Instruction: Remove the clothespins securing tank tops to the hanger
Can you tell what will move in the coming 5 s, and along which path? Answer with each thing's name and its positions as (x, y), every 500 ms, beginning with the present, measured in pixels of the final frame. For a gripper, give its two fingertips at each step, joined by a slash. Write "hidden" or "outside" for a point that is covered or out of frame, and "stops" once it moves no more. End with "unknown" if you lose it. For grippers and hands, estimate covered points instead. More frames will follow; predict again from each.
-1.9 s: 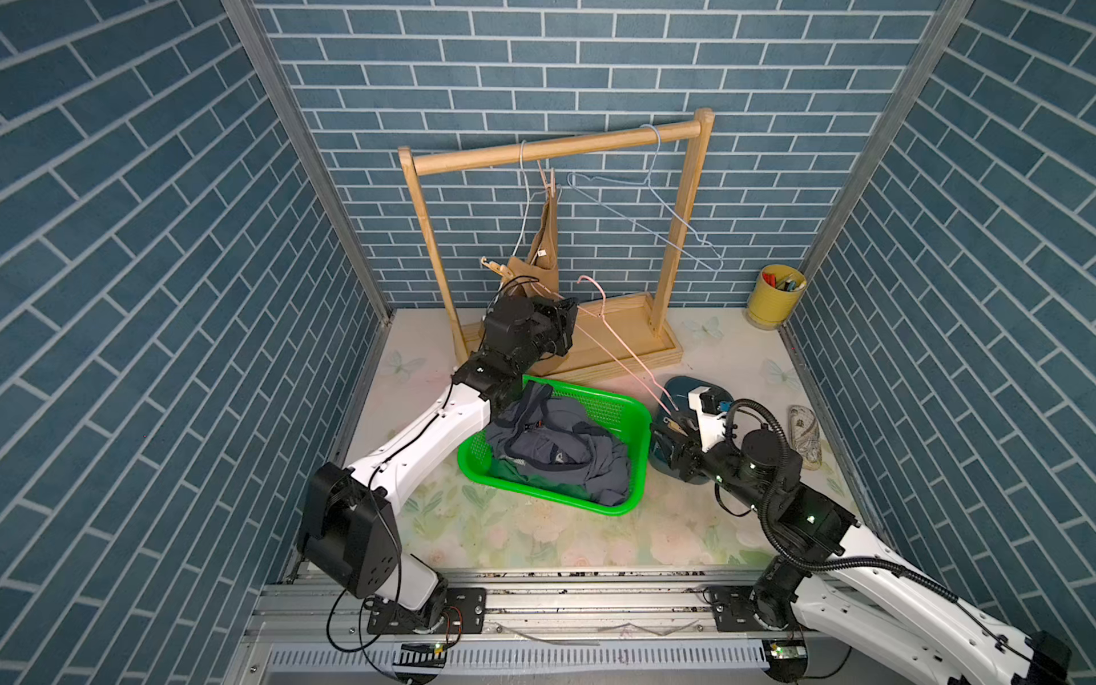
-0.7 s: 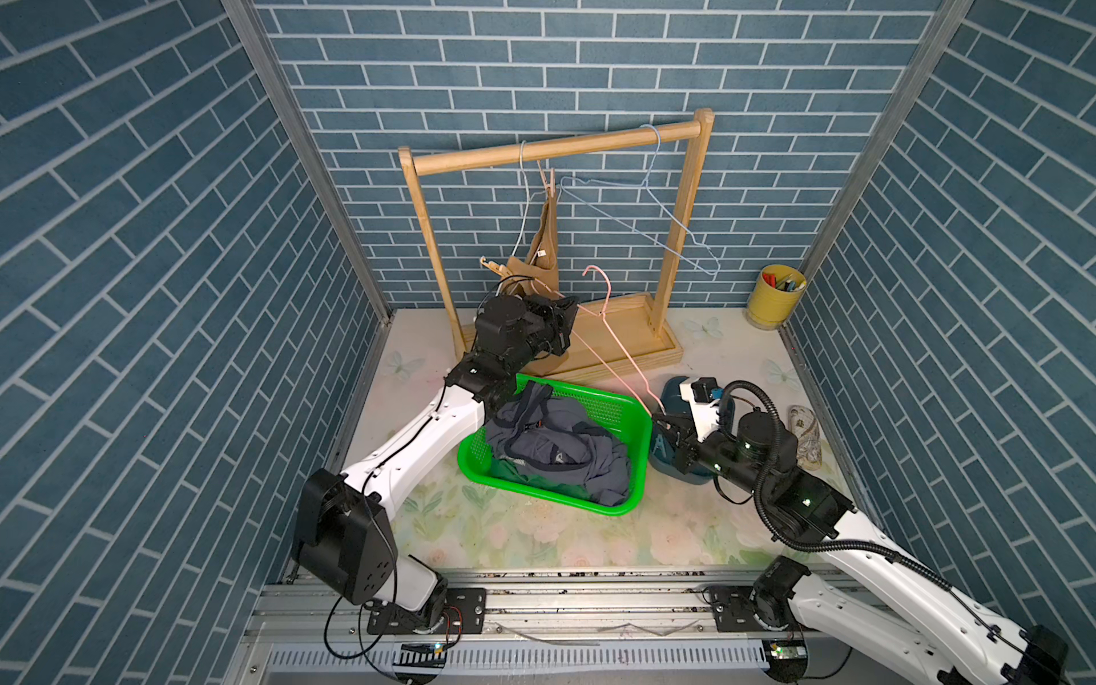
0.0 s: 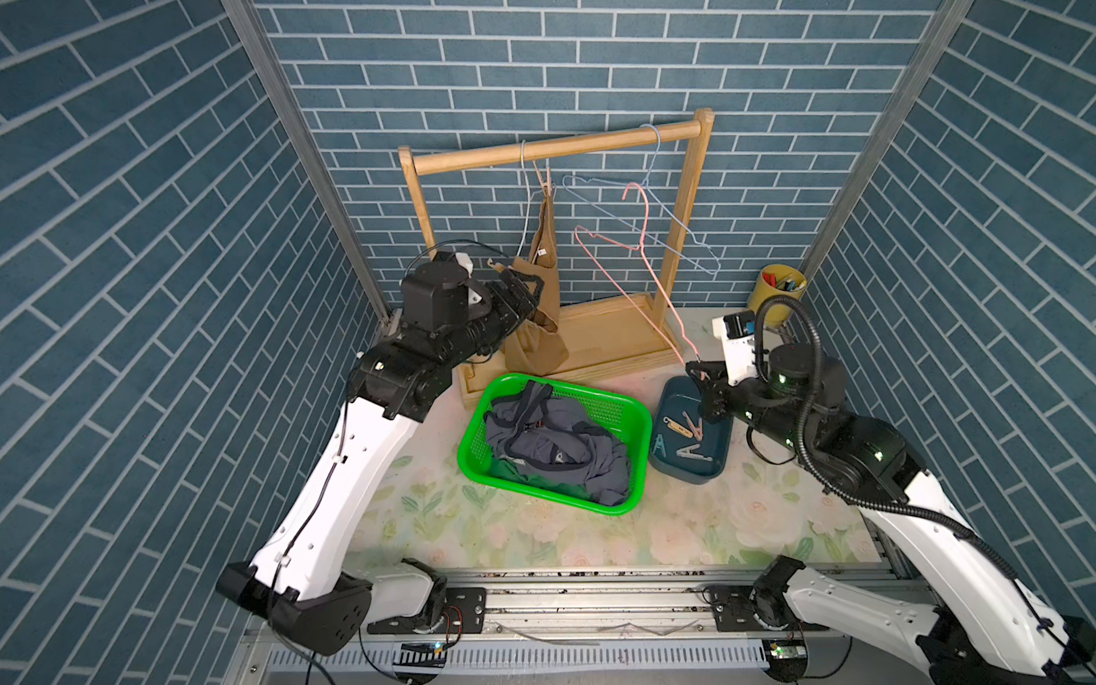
pink wire hanger: (637, 274) (625, 228) (611, 211) (606, 223) stops
pink clothespin: (545, 180) (546, 179) (545, 179) (544, 180) (540, 179) (540, 178) (543, 178) (536, 178) (527, 178) (518, 178) (508, 174)
yellow clothespin: (500, 267) (500, 267) (502, 269) (506, 272) (508, 270) (505, 269) (504, 269) (509, 270) (521, 272) (535, 268) (543, 259)
robot's left gripper: (513, 313)/(541, 281) (463, 364)/(497, 338) (466, 372)/(499, 348) (463, 371)/(496, 347) (458, 371)/(491, 347) (431, 372)/(469, 350) (419, 385)/(457, 365) (424, 395)/(460, 375) (428, 397)/(463, 377) stops
robot's right gripper: (689, 365)/(691, 365) (675, 283)/(676, 282) (655, 286)/(656, 286) (652, 296)/(654, 296) (656, 321)/(682, 319) (583, 343)/(614, 333) (497, 313)/(527, 306) (501, 313)/(516, 311) (520, 308)/(544, 304) (533, 295)/(546, 292) (546, 293)/(548, 293)

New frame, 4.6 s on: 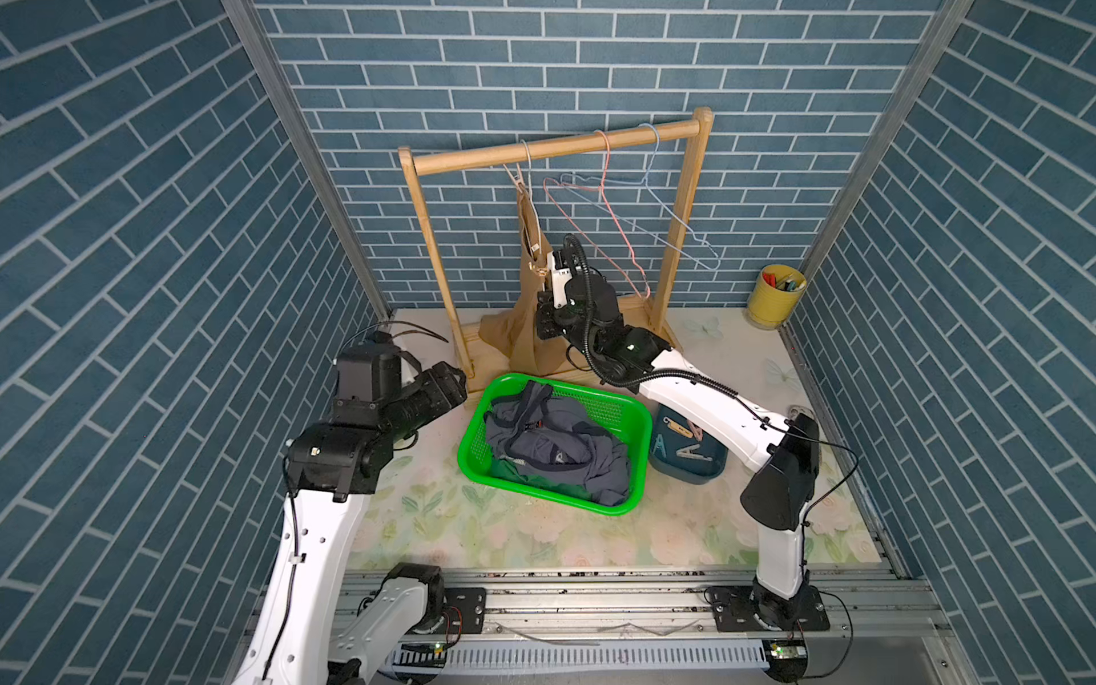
white wire hanger: (533, 224) (531, 212) (530, 199) (540, 203) (567, 229) (567, 211) (584, 151) (563, 201) (538, 272) (536, 327) (539, 360)
tan tank top: (528, 291) (528, 287) (528, 283) (538, 287) (563, 303) (567, 289) (584, 296) (564, 338) (549, 380) (546, 405) (546, 420)
pink clothespin: (515, 178) (506, 173) (496, 169) (499, 176) (522, 202) (507, 168) (500, 75) (483, 156) (462, 247) (468, 302) (475, 333)
yellow clothespin: (538, 267) (545, 257) (552, 247) (572, 254) (610, 284) (627, 264) (687, 228) (643, 260) (611, 315) (603, 362) (598, 393)
robot's left gripper: (430, 396)/(464, 375) (433, 391)/(465, 370) (428, 382)/(458, 360) (419, 372)/(451, 351) (416, 374)/(448, 353) (405, 389)/(439, 368) (408, 390)/(440, 368) (410, 391)/(442, 369) (410, 391)/(442, 369) (396, 348)/(445, 322) (423, 350)/(458, 318)
robot's right gripper: (538, 294)/(543, 293) (548, 292)/(549, 292) (555, 267)/(557, 267) (565, 270)/(567, 269) (611, 310)/(612, 310) (624, 298)/(625, 297) (674, 272)/(676, 271) (624, 329)/(625, 328) (620, 338)/(621, 337) (611, 401)/(612, 400) (600, 423)/(601, 421)

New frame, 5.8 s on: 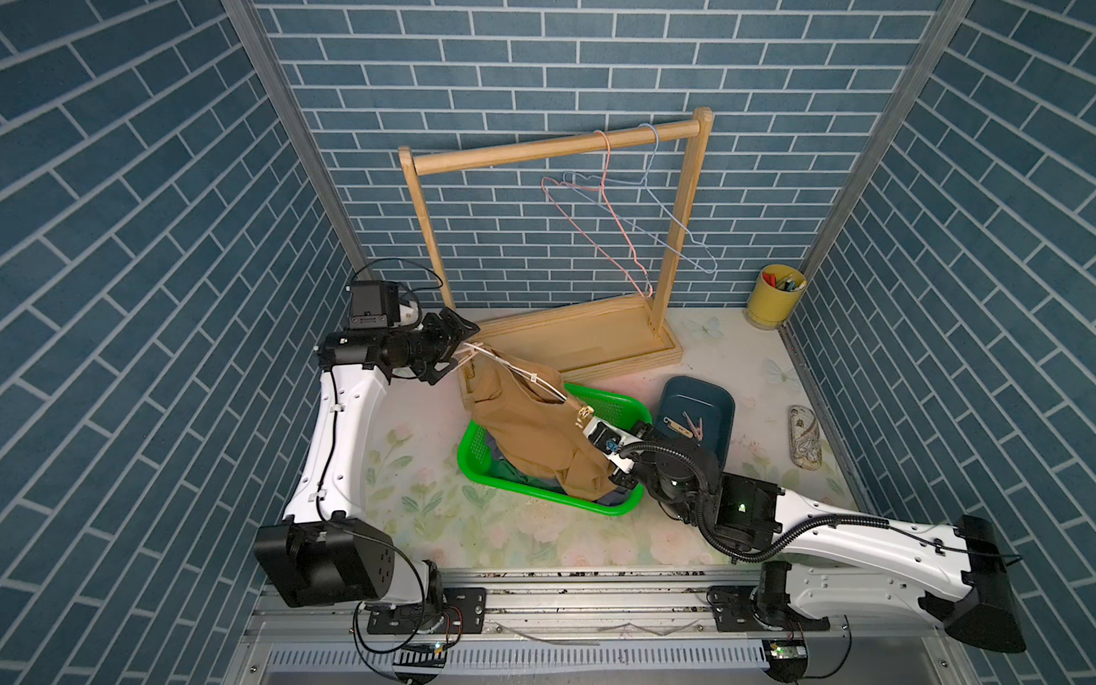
white wire hanger: (539, 382) (539, 380) (534, 382) (529, 384) (524, 385) (519, 387) (516, 392) (515, 392) (511, 397) (506, 397) (515, 391)
pink clothespin: (469, 349) (464, 346) (461, 345) (457, 344) (454, 344) (451, 346) (449, 349) stops
yellow clothespin: (584, 416) (584, 415) (579, 419) (573, 423) (567, 427) (562, 431) (560, 436) (560, 437) (552, 442) (546, 443) (559, 433)
robot's left gripper: (457, 360)/(477, 328) (441, 361)/(463, 331) (445, 370)/(461, 339) (448, 356)/(457, 331) (448, 354)/(454, 334) (446, 356)/(451, 338) (440, 355)/(443, 339) (439, 353)/(442, 341) stops
robot's right gripper: (599, 425)/(600, 423) (599, 423)/(600, 421) (595, 423)/(597, 422) (589, 431)/(590, 429) (581, 434)/(582, 432) (580, 435)/(581, 433) (575, 441)/(576, 440) stops

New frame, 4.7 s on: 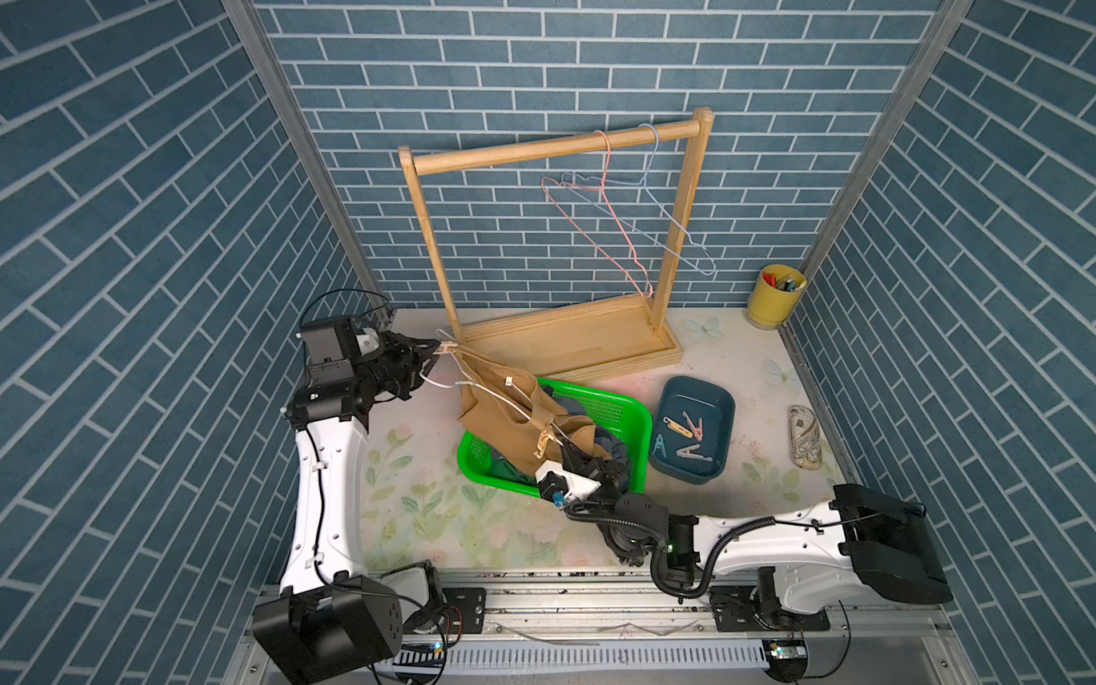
white wire hanger: (505, 396) (519, 388) (561, 367) (582, 343) (598, 325) (602, 321) (606, 317) (610, 316) (613, 319) (616, 340) (602, 355)
tan tank top: (529, 423) (529, 424) (547, 418) (558, 414) (567, 410) (570, 404) (573, 398) (574, 394) (574, 392) (574, 401) (568, 420)
pink clothespin: (444, 349) (444, 351) (446, 352) (530, 390) (601, 420) hidden hidden hidden (695, 435) stops
yellow clothespin: (545, 442) (566, 429) (602, 406) (622, 376) (637, 352) (643, 348) (650, 344) (656, 344) (659, 344) (659, 360) (641, 382)
robot's left gripper: (437, 353)/(438, 342) (436, 355)/(438, 347) (431, 353)/(434, 345) (504, 398)/(509, 391) (613, 426)/(621, 425) (678, 431)/(687, 433) (679, 439)/(688, 442) (674, 441)/(699, 450) (675, 433)/(708, 447) (640, 437)/(672, 450) (532, 379)/(569, 374)
robot's right gripper: (563, 443)/(564, 441) (578, 435)/(580, 433) (611, 421)/(613, 420) (647, 388)/(649, 387) (640, 372)/(641, 371) (655, 362)/(656, 362) (655, 362)/(656, 362) (656, 369)/(657, 369) (660, 365)/(661, 365) (659, 386)/(660, 386) (643, 406)/(644, 405)

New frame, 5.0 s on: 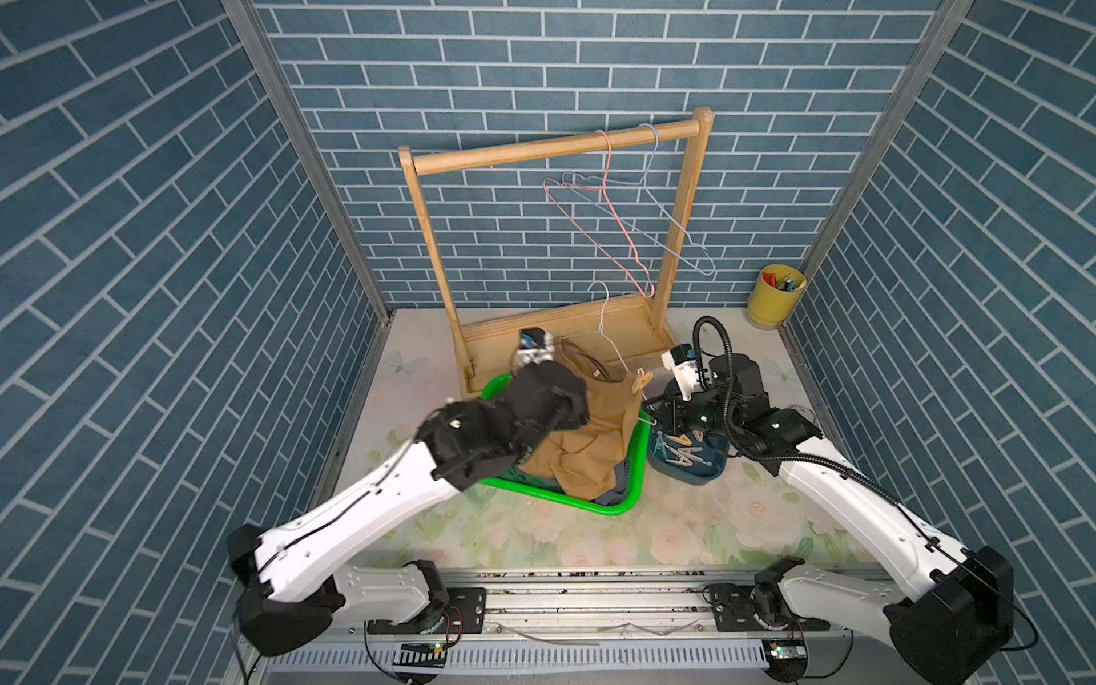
white wire hanger: (603, 354) (586, 357) (570, 360) (562, 366) (559, 379) (558, 391) stops
yellow clothespin: (642, 382) (631, 388) (619, 395) (610, 399) (598, 415) (591, 432) (594, 423) stops
robot's left gripper: (548, 388)/(585, 386) (469, 346)/(491, 321) (497, 343)/(512, 316) (505, 335)/(512, 319) (511, 339)/(512, 336) stops
robot's right gripper: (645, 405)/(646, 405) (635, 413)/(636, 413) (622, 417)/(623, 416) (609, 428)/(610, 426) (605, 431)/(606, 429) (602, 443)/(626, 417) (581, 441)/(606, 413) (582, 423)/(595, 410) (583, 426)/(601, 409) (589, 425)/(601, 414) (600, 427)/(608, 420)

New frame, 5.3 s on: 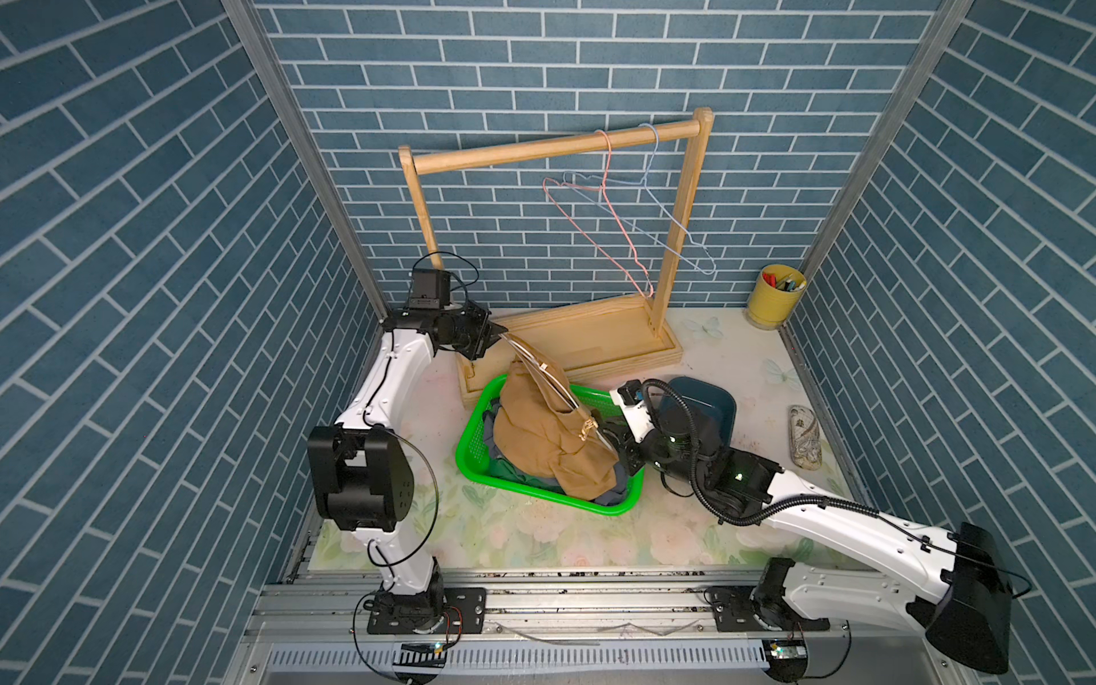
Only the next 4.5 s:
yellow clothespin: (587, 428) (587, 432) (589, 430) (593, 431) (600, 424) (629, 417) (658, 419) (674, 428) (680, 429) (683, 430)
robot's right gripper: (600, 425)/(607, 420) (602, 424)/(608, 419) (588, 446)/(610, 424) (577, 442)/(601, 418) (591, 427)/(598, 421) (608, 420)/(616, 414) (671, 412)/(679, 410) (680, 421)/(687, 420) (665, 420)/(687, 417) (641, 399)/(669, 391)

